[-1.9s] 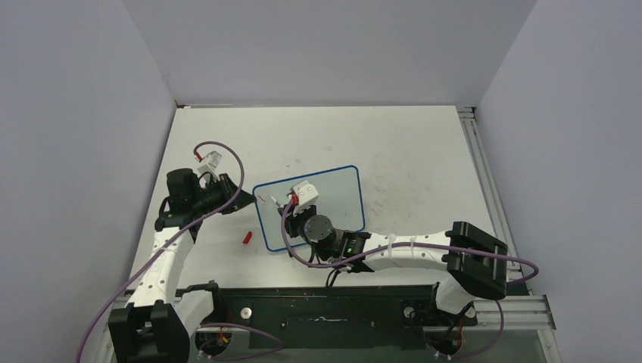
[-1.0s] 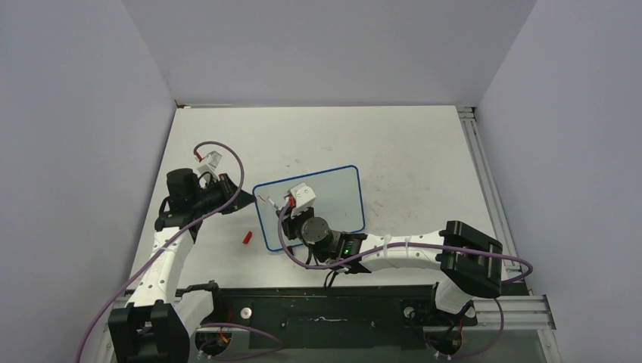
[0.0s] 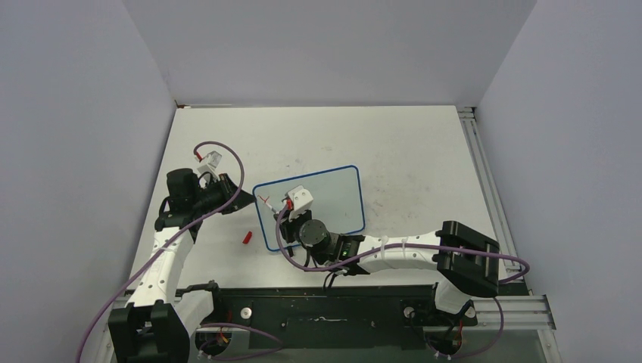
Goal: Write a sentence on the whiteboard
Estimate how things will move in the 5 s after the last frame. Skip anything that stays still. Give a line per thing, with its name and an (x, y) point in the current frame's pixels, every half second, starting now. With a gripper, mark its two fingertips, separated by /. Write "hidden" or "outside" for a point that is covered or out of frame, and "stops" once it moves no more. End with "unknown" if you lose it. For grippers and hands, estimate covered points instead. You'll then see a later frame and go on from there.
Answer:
white marker with red tip: (276, 214) (278, 223) (279, 230) (282, 221) (281, 217) (281, 216) (281, 217) (283, 218) (283, 218) (283, 214) (285, 211)
robot's right gripper: (276, 214)/(280, 211) (278, 223)/(282, 220) (278, 229)/(282, 227) (281, 221)/(285, 218) (284, 215)/(288, 213) (280, 216)/(284, 214) (281, 219)/(285, 216) (283, 219)/(287, 217) (284, 218)/(288, 216) (284, 214)/(288, 211) (284, 212)/(288, 209)

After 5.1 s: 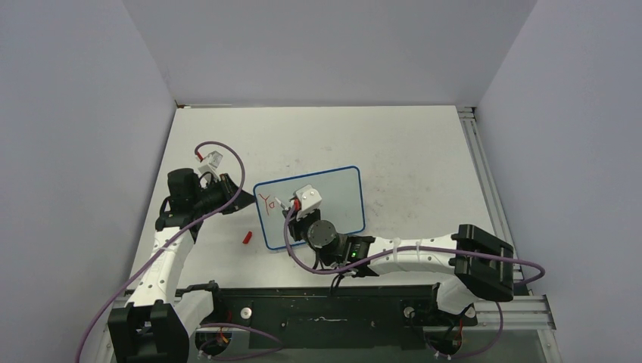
robot's right gripper: (285, 210)/(289, 207) (286, 209)/(290, 206) (287, 211)/(291, 209) (288, 212)/(292, 209) (291, 219)/(295, 217) (293, 219)/(297, 216) (293, 213)/(297, 211) (293, 211)/(297, 208) (293, 211)/(297, 209) (295, 216)/(299, 214) (298, 212)/(302, 210)

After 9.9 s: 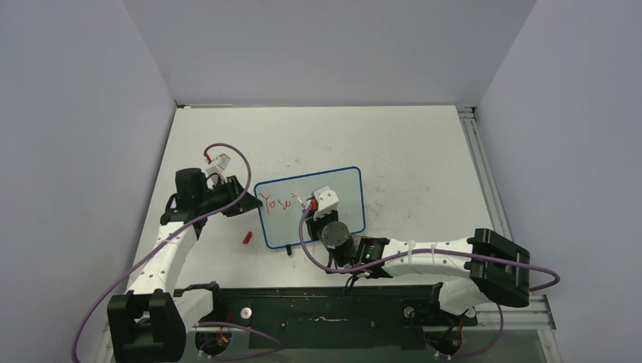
white marker with red tip: (305, 209) (306, 210) (308, 213) (310, 215) (310, 213) (311, 211) (313, 211) (316, 211) stops
robot's right gripper: (305, 209)/(309, 207) (306, 210)/(311, 208) (309, 213)/(313, 211) (310, 216)/(315, 214) (310, 213)/(315, 211) (311, 209)/(315, 207) (315, 207)/(319, 205) (316, 209)/(321, 207) stops

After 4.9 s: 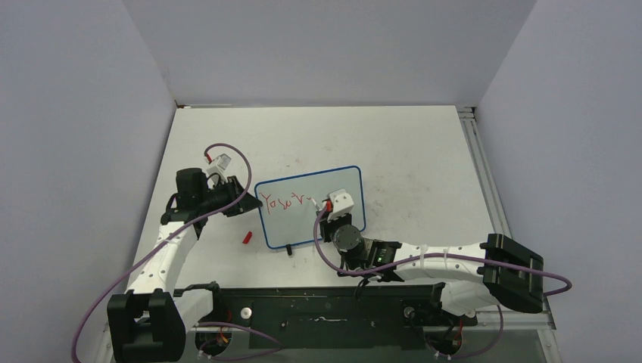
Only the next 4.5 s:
white marker with red tip: (319, 212) (317, 209) (316, 209) (318, 212) (320, 215) (324, 215) (331, 211) (338, 207) stops
robot's right gripper: (319, 210)/(324, 209) (318, 208)/(322, 206) (315, 208)/(319, 206) (315, 215)/(319, 213) (318, 217)/(323, 215) (323, 215)/(327, 213) (335, 203)/(339, 201) stops

